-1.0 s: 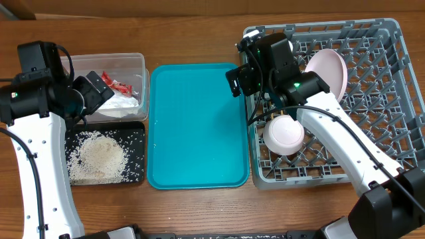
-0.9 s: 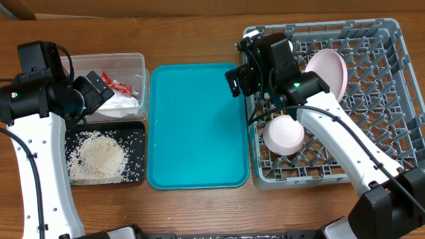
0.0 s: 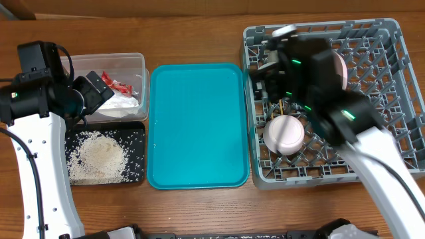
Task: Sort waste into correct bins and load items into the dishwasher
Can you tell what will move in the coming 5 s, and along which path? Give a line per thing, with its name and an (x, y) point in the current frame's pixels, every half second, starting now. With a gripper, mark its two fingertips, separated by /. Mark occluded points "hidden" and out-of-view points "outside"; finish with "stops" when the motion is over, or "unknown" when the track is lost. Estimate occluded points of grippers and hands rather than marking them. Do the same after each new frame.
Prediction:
robot's left gripper: (78, 119)/(106, 92) (78, 119)/(106, 92) (78, 119)/(106, 92) (79, 119)/(107, 92) (79, 119)/(107, 92) (79, 119)/(107, 92) (79, 119)/(107, 92) (79, 119)/(107, 92) (121, 111)/(157, 95) (119, 121)/(154, 105) (116, 126)/(144, 116)
robot's right gripper: (248, 72)/(284, 57) (335, 96)/(388, 89) (318, 138)/(360, 132) (311, 132)/(349, 126) (305, 136)/(340, 132) stops

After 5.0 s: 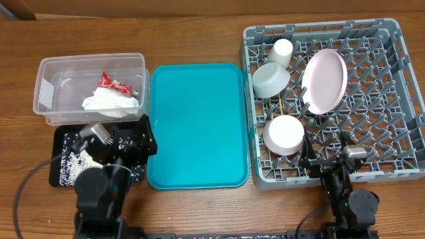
robot's left gripper: (116, 126)/(144, 116) (120, 134)/(147, 130) (124, 139)/(156, 139) (120, 139)/(156, 143) (109, 141)/(145, 141) stops
robot's right gripper: (305, 136)/(340, 132) (305, 136)/(340, 132) (305, 136)/(340, 132) (305, 136)/(340, 132) (305, 136)/(340, 132) (305, 136)/(340, 132) (305, 136)/(340, 132) (293, 140)/(326, 132) (305, 136)/(340, 132) stops

